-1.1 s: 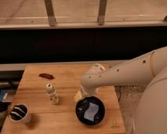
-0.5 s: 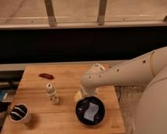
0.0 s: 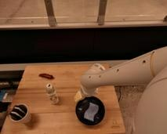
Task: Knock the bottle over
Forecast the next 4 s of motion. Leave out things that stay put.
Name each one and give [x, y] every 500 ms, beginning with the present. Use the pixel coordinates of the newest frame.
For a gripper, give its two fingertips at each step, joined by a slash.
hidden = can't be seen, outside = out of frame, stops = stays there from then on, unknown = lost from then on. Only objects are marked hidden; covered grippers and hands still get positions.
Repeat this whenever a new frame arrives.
small white bottle: [52, 94] [52, 94] [52, 94] [52, 94] [52, 94] [52, 93] [52, 92] [51, 91] [50, 86]
dark red chili pepper: [46, 76] [46, 76] [46, 76] [46, 76] [46, 76] [46, 76] [46, 76] [46, 76] [45, 70]
robot's right gripper: [77, 100]/[94, 93] [77, 100]/[94, 93] [77, 100]/[94, 93] [74, 102]/[90, 94] [57, 110]/[73, 97] [49, 106]/[64, 93] [48, 104]/[63, 92] [48, 92]/[63, 81] [61, 77]/[78, 69]

